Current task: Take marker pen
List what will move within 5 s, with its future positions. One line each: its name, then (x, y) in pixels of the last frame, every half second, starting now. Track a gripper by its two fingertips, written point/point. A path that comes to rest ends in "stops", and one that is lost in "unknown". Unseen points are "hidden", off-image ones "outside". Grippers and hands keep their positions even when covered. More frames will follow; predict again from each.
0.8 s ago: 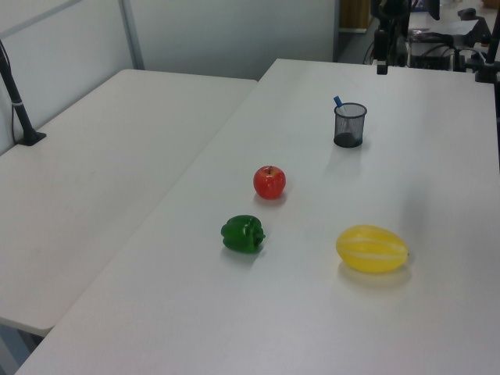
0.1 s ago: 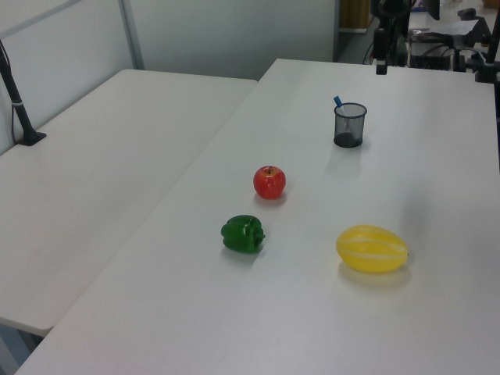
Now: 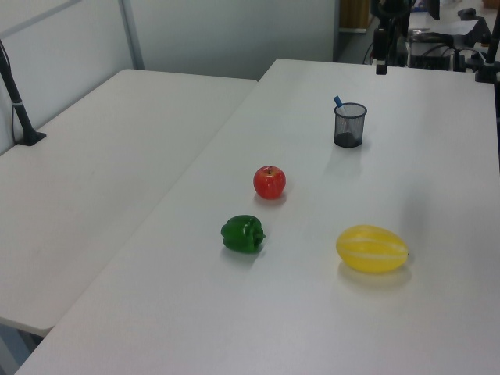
blue and white marker pen: (346, 118) (346, 118) (346, 118) (346, 118) (346, 118) (346, 118) (347, 118) (348, 117) (348, 114) (347, 99) (345, 73)
gripper: (390, 56)/(381, 73) (402, 46)/(389, 61) (395, 41)/(379, 54) (371, 54)/(354, 66) (357, 72)/(341, 86) (347, 88)/(333, 102) (340, 99)/(331, 108) (338, 101)/(333, 106) (337, 100)/(334, 103) (335, 85)/(332, 88) (334, 47)/(331, 50)

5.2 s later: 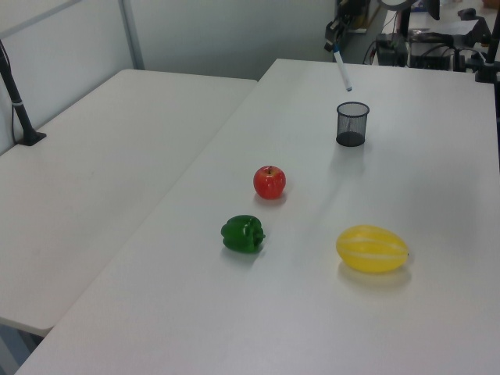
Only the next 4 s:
blue and white marker pen: (342, 68) (322, 101) (345, 136) (364, 165) (366, 172) (354, 198) (351, 205) stops
gripper: (331, 46)/(327, 49) (309, 77)/(305, 80) (324, 119)/(322, 123) (342, 152)/(340, 156) (343, 161)/(341, 165) (345, 156)/(339, 167) (346, 148)/(336, 168) (350, 117)/(340, 137) (377, 68)/(366, 88)

